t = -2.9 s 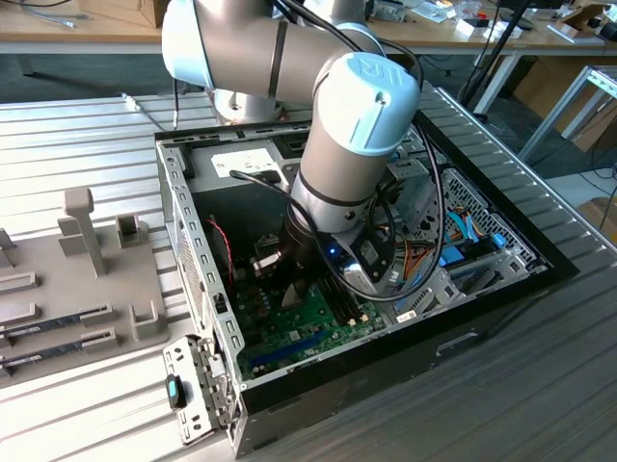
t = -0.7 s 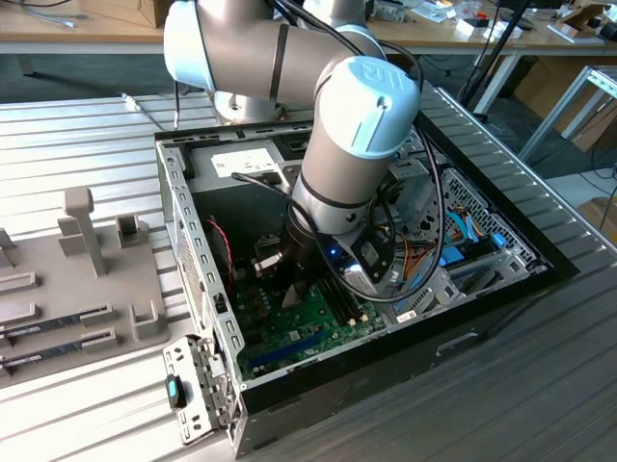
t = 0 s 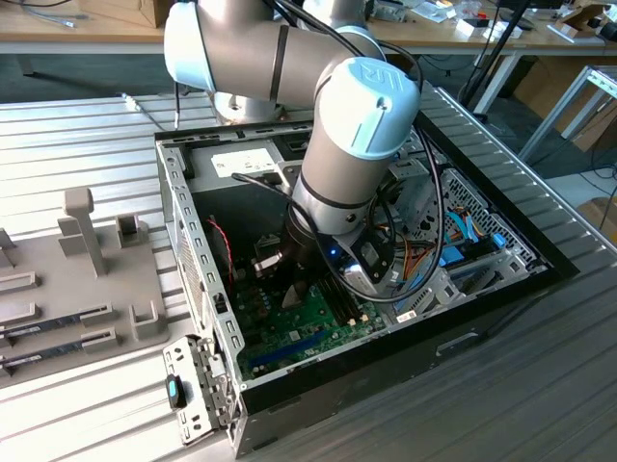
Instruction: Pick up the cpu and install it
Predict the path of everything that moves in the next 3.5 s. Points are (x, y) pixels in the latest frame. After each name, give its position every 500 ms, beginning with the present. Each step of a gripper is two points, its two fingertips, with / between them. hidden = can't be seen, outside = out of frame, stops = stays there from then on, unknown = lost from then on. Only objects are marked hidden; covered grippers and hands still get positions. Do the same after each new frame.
gripper: (299, 294)/(280, 299) (299, 294)/(280, 299) (302, 293)/(277, 300) (302, 293)/(278, 299) (302, 291)/(278, 297) (303, 288)/(279, 295) (299, 287)/(283, 291) (293, 287)/(293, 287)

